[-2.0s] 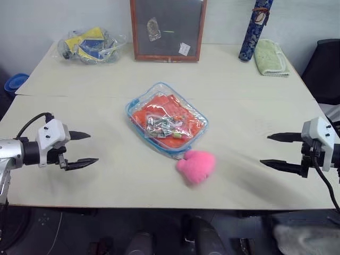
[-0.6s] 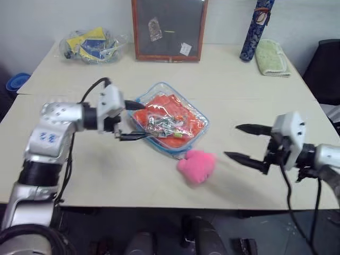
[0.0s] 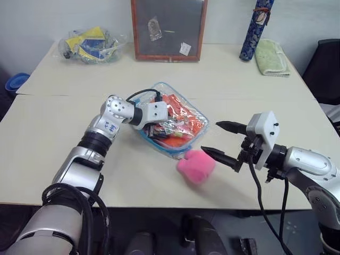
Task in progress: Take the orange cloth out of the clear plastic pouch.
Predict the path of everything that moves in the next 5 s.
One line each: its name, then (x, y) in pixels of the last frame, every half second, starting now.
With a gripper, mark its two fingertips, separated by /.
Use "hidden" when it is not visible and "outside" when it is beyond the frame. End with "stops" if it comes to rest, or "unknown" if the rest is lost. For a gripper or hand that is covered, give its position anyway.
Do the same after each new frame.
small clear bag of colorful items: (170, 127) (166, 115) (103, 129) (39, 143) (44, 142) hidden (42, 144) (39, 145) (42, 143) stops
clear plastic pouch with blue trim: (167, 120) (167, 120) (167, 120) (167, 120) (167, 120) (169, 119) (171, 121) (170, 127) (172, 134) stops
orange cloth: (167, 121) (167, 121) (167, 121) (167, 121) (167, 121) (169, 120) (172, 121) (171, 127) (173, 135) stops
pink plush keychain: (197, 166) (197, 166) (197, 166) (197, 166) (197, 166) (198, 166) (199, 169) (202, 175) (210, 183) stops
left gripper: (173, 118)/(170, 135) (165, 117)/(164, 119) (104, 130)/(101, 135) (42, 143)/(39, 151) (91, 113)/(100, 135) (135, 105)/(133, 120) (144, 119)/(143, 124) (143, 130)/(142, 136) (146, 138)/(144, 152) (145, 134)/(140, 150) (144, 142)/(143, 149)
right gripper: (215, 123)/(200, 147) (205, 126)/(191, 151) (197, 131)/(189, 158) (189, 136)/(186, 165) (194, 135)/(188, 163) (203, 134)/(192, 160) (207, 136)/(195, 162) (207, 138)/(196, 164) (208, 135)/(196, 159) stops

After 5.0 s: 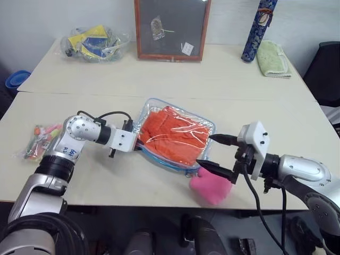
clear plastic pouch with blue trim: (175, 135) (173, 129) (174, 128) (173, 129) (172, 129) (171, 129) (171, 129) (171, 128) (170, 127) (176, 124) (187, 128)
orange cloth: (174, 135) (174, 128) (175, 127) (173, 128) (173, 128) (172, 128) (171, 127) (172, 127) (172, 126) (178, 124) (188, 128)
pink plush keychain: (211, 184) (213, 182) (213, 181) (208, 181) (191, 169) (188, 170) (189, 171) (190, 170) (189, 169) (171, 157) (133, 143)
left gripper: (144, 143)/(143, 149) (153, 145)/(153, 149) (153, 141)/(154, 151) (145, 144)/(144, 161) (152, 141)/(152, 160) (175, 151)/(172, 168) (188, 163)/(183, 178) (186, 164)/(183, 175) (184, 163)/(183, 171) (163, 149)/(164, 154) (122, 136)/(127, 142)
right gripper: (208, 137)/(195, 160) (215, 138)/(201, 162) (235, 154)/(220, 176) (223, 175)/(215, 189) (206, 170)/(200, 176) (200, 172)/(193, 185) (210, 157)/(202, 180) (215, 141)/(210, 160) (205, 143)/(203, 152) (205, 142)/(206, 146) (216, 147)/(216, 153)

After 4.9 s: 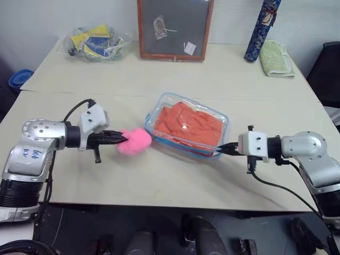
clear plastic pouch with blue trim: (189, 126) (184, 133) (184, 135) (184, 135) (185, 135) (190, 134) (197, 134) (200, 134) (200, 134) (194, 128) (191, 128)
orange cloth: (189, 127) (185, 132) (184, 135) (185, 135) (186, 135) (190, 135) (197, 134) (199, 134) (199, 134) (194, 128) (191, 128)
pink plush keychain: (134, 141) (129, 149) (127, 153) (127, 154) (127, 154) (130, 155) (140, 159) (144, 160) stops
left gripper: (123, 134)/(128, 139) (119, 142)/(123, 150) (112, 129)/(116, 145) (137, 129)/(135, 150) (163, 136)/(157, 154) (168, 135)/(167, 142) (180, 138)/(181, 142) (184, 140)/(185, 144) (184, 140)/(185, 144) (183, 140)/(184, 144) (181, 142)/(182, 146)
right gripper: (217, 147)/(217, 151) (216, 148)/(215, 159) (218, 142)/(213, 164) (214, 139)/(205, 165) (209, 137)/(198, 162) (206, 140)/(196, 162) (202, 145)/(195, 158) (205, 149)/(196, 161) (208, 151)/(199, 162) (203, 144)/(196, 155) (199, 142)/(192, 154)

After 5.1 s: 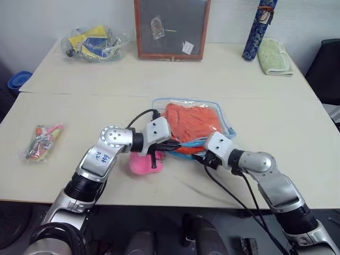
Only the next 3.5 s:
clear plastic pouch with blue trim: (191, 128) (188, 128) (189, 127) (191, 126) (201, 129) (177, 111) (200, 137) (198, 127)
orange cloth: (191, 128) (190, 127) (192, 129) (194, 131) (197, 155) (219, 178) (277, 139) (274, 145)
pink plush keychain: (146, 161) (146, 161) (146, 160) (146, 159) (146, 158) (142, 156) (148, 175) (153, 163)
left gripper: (181, 143)/(182, 146) (181, 142)/(182, 146) (180, 141)/(181, 145) (178, 140)/(179, 143) (175, 134)/(176, 137) (161, 124)/(163, 126) (177, 149)/(178, 152) (171, 120)/(180, 138)
right gripper: (199, 142)/(192, 155) (195, 134)/(185, 149) (198, 138)/(191, 149) (201, 143)/(198, 149) (206, 168)/(204, 175) (237, 177)/(239, 181) (288, 156)/(286, 160) (284, 158)/(266, 175)

